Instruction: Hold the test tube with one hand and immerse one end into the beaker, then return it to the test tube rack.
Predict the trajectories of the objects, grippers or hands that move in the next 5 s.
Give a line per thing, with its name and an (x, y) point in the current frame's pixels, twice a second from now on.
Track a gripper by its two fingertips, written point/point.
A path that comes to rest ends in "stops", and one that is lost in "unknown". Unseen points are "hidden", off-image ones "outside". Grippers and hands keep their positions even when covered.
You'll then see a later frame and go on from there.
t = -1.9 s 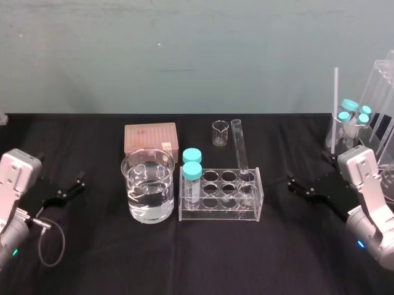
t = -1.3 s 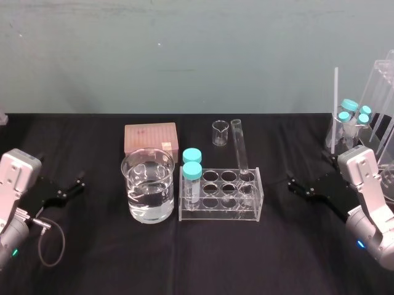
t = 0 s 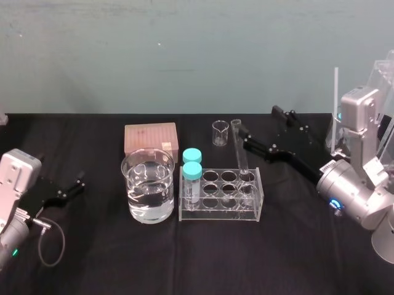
glass test tube: (242, 159) (242, 159) (242, 159) (242, 159) (242, 159) (242, 159) (242, 158) (242, 157) (243, 156) (245, 150) (252, 110)
robot's right gripper: (238, 127)/(270, 109) (226, 137)/(256, 120) (225, 143)/(254, 127) (223, 143)/(252, 127) (220, 145)/(248, 129) (221, 145)/(247, 129) (226, 141)/(241, 132) (232, 139)/(238, 135) (232, 137)/(239, 133) (236, 129)/(242, 125) (241, 94)/(248, 90)

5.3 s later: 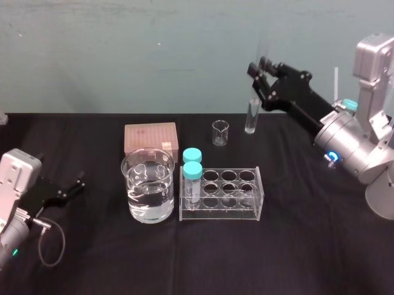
glass test tube: (257, 87) (269, 63) (270, 65) (270, 66) (260, 67) (231, 66) (180, 89) (142, 112) (147, 128) (147, 139) (149, 146)
robot's right gripper: (250, 64)/(258, 60) (263, 39)/(272, 35) (265, 39)/(273, 35) (264, 42)/(273, 38) (264, 44)/(272, 41) (220, 43)/(228, 38) (141, 56)/(147, 50) (131, 92)/(137, 86) (135, 107)/(141, 102) (134, 117)/(140, 112) (137, 127)/(143, 122)

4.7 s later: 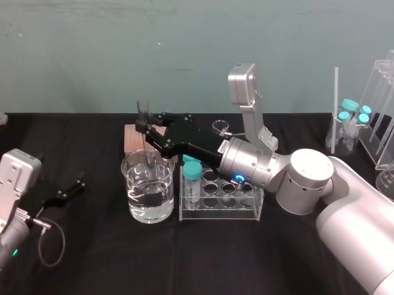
robot's right gripper: (135, 122)/(141, 117) (138, 131)/(143, 125) stops

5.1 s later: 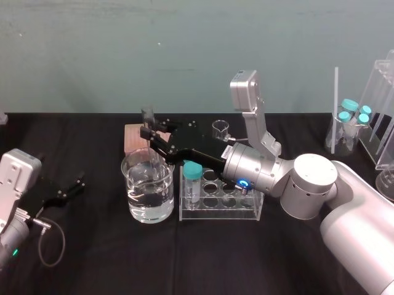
glass test tube: (153, 149) (151, 142) (150, 131) (149, 120) (180, 79) (228, 85) (244, 116) (252, 135) (253, 138) (251, 138) (251, 143)
robot's right gripper: (140, 129)/(145, 123) (140, 129)/(145, 124) (139, 130)/(145, 124) (137, 104)/(142, 98) (170, 46)/(177, 40) (226, 65)/(234, 60) (239, 99)/(246, 95) (245, 115)/(252, 111) (245, 118)/(252, 114) (243, 117)/(250, 113) (243, 123)/(250, 119)

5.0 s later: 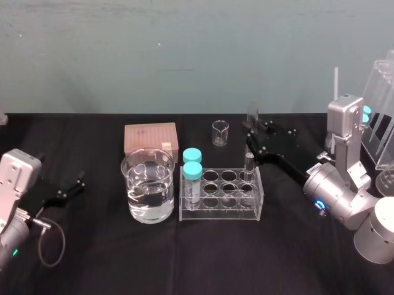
glass test tube: (251, 143) (250, 147) (249, 149) (248, 153) (248, 157) (248, 158) (245, 158) stops
robot's right gripper: (242, 122)/(250, 119) (243, 127)/(250, 124) (241, 128)/(248, 124) (239, 132)/(246, 128) (240, 139)/(247, 135) (240, 140)/(247, 136) (236, 140)/(249, 133) (232, 133)/(260, 119) (282, 109)/(318, 97) (285, 144)/(320, 134) (285, 142)/(320, 132)

